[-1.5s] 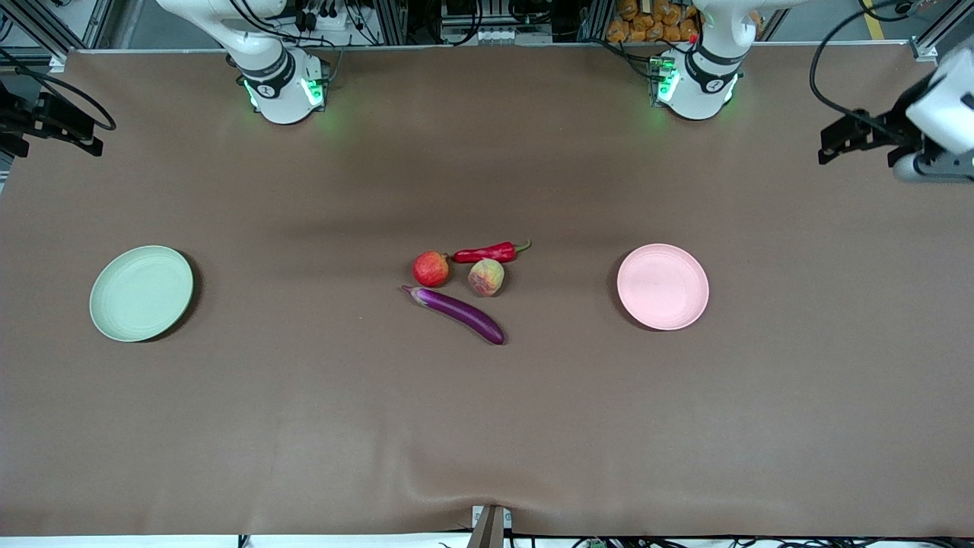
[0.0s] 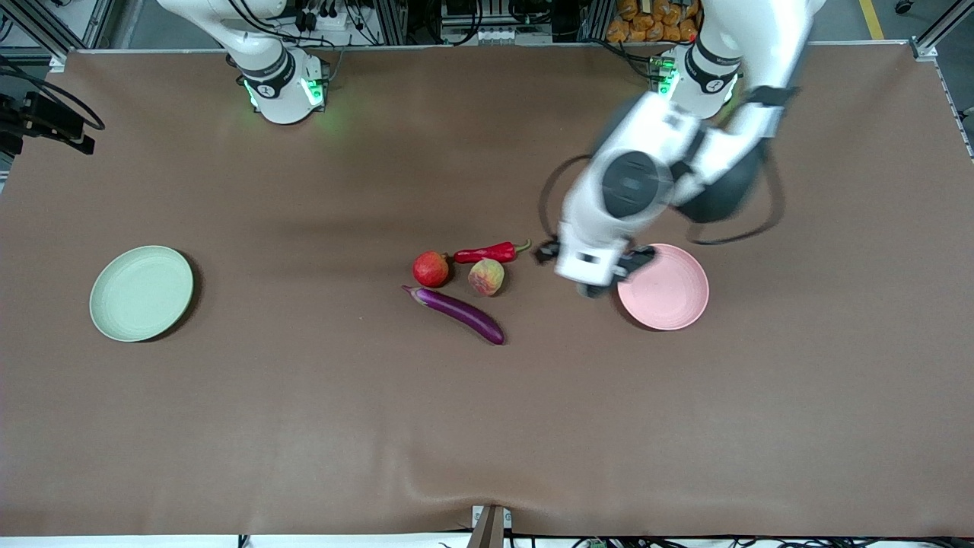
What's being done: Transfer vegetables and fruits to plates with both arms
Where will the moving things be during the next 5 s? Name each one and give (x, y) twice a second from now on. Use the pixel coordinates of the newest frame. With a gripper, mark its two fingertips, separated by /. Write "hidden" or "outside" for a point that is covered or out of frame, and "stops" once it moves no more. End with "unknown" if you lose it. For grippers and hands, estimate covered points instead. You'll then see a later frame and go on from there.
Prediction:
red chili pepper: (489, 253) (489, 253) (489, 253) (489, 253) (489, 253) (489, 251) (492, 241) (571, 253) (667, 289) hidden hidden
robot's left gripper: (547, 255)/(589, 229) (482, 245)/(514, 213) (469, 257)/(485, 220) (469, 264)/(481, 229) (464, 270)/(476, 236) (469, 266)/(477, 245) (464, 243)/(468, 233) (529, 236)/(537, 227) (634, 273)/(643, 265) (668, 273)/(677, 265) (674, 269)/(683, 261)
robot's right gripper: (24, 148)/(91, 148) (30, 152)/(96, 151) (31, 152)/(97, 152) (46, 169)/(108, 169) (84, 203)/(140, 203) (150, 229)/(198, 233) (232, 225)/(274, 244) (303, 231)/(344, 251) (386, 247)/(421, 269) (409, 255)/(440, 278) (417, 254)/(443, 272)

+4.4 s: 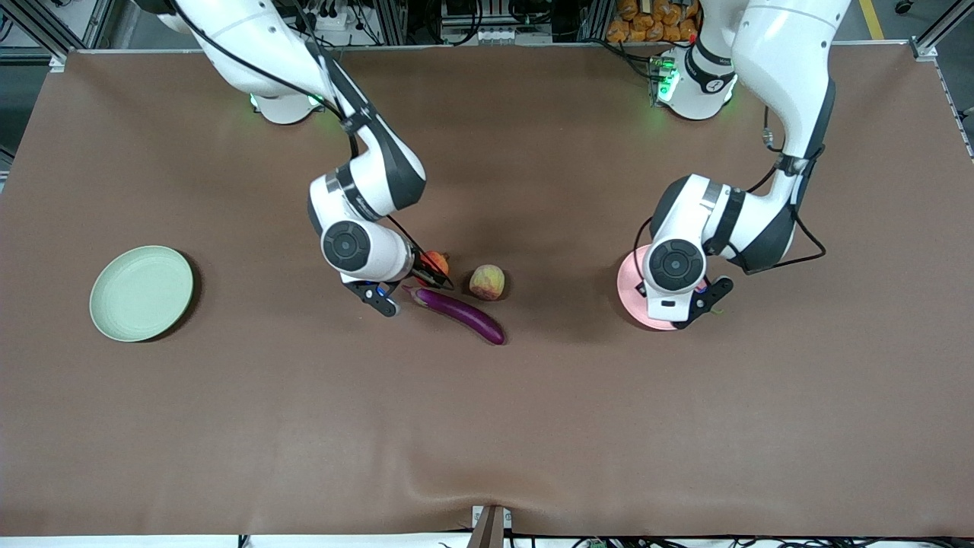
red pomegranate: (431, 269) (431, 269) (352, 251) (202, 253) (130, 264) (134, 272) (132, 272) hidden hidden hidden hidden
purple eggplant: (458, 312) (458, 312) (458, 312) (458, 312) (458, 312) (458, 312) (458, 312) (480, 314) (501, 315) (530, 313) (582, 300)
robot's left gripper: (661, 275)/(670, 267) (674, 269)/(682, 262) (665, 273)/(687, 254) (636, 296)/(668, 265) (529, 306)/(554, 271) (486, 344)/(505, 311) (482, 358)/(499, 326) (472, 344)/(488, 319) (490, 345)/(499, 331) (575, 343)/(585, 327) (683, 320)/(699, 308)
robot's right gripper: (404, 253)/(437, 275) (418, 255)/(446, 275) (352, 241)/(383, 258) (183, 245)/(219, 250) (111, 260)/(144, 257) (103, 273)/(142, 268) (117, 261)/(153, 258) (144, 247)/(180, 253) (176, 240)/(210, 253) (243, 237)/(275, 259) (359, 251)/(389, 282)

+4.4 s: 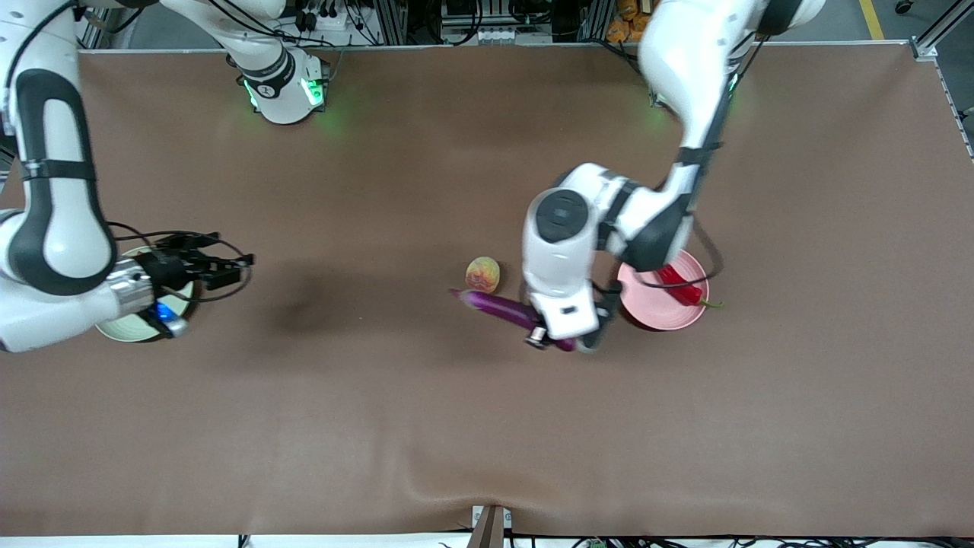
purple eggplant: (517, 317) (570, 303) (623, 289) (653, 282) (648, 285) (652, 285) (661, 282) stops
yellow-pink peach: (484, 276) (484, 276) (484, 276) (483, 275) (481, 275) (449, 270) (337, 254) (211, 255) (181, 259) (159, 263) (165, 266)
robot's left gripper: (547, 343)/(556, 327) (673, 330)/(687, 317) (682, 307)/(696, 296) (679, 317)/(691, 305) (673, 319)/(684, 307) (671, 330)/(694, 304) (674, 334)/(701, 303) (702, 328)/(737, 301) (773, 288)/(821, 271) (787, 220)/(846, 216) (794, 189)/(857, 189)
robot's right gripper: (221, 237)/(254, 257) (327, 248)/(358, 277) (429, 259)/(454, 294) (473, 268)/(495, 298) (474, 259)/(497, 288) (463, 261)/(482, 286) (320, 239)/(350, 261) (167, 251)/(201, 263) (135, 268)/(167, 276) (128, 267)/(168, 275) (129, 257)/(173, 260)

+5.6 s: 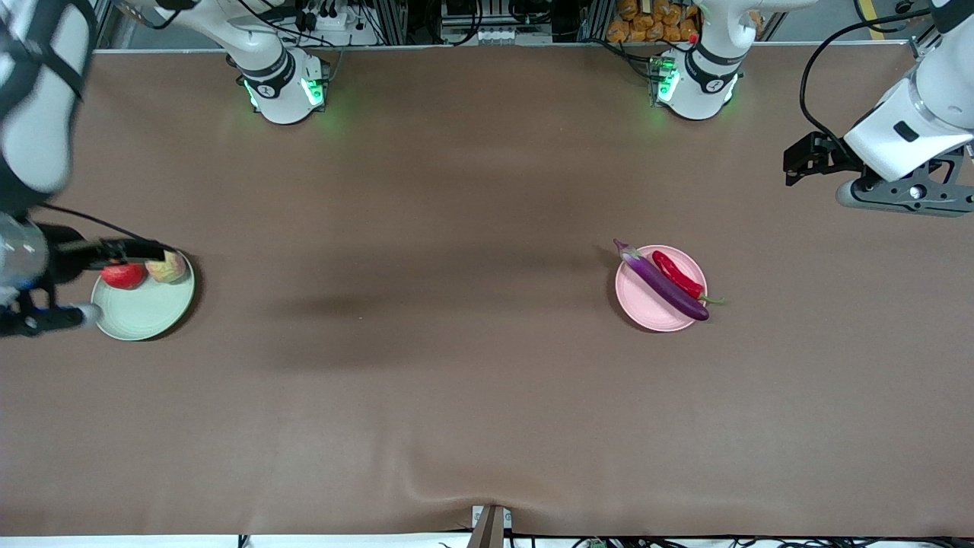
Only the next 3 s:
robot's left gripper: (790, 181)/(856, 188) (803, 179)/(871, 185) (803, 178)/(871, 184) (805, 173)/(873, 178) stops
robot's right gripper: (105, 263)/(162, 255) (24, 188)/(89, 175) (55, 167)/(115, 160) (50, 156)/(111, 151) (26, 148)/(93, 147) (26, 149)/(94, 148) (28, 156)/(95, 154)

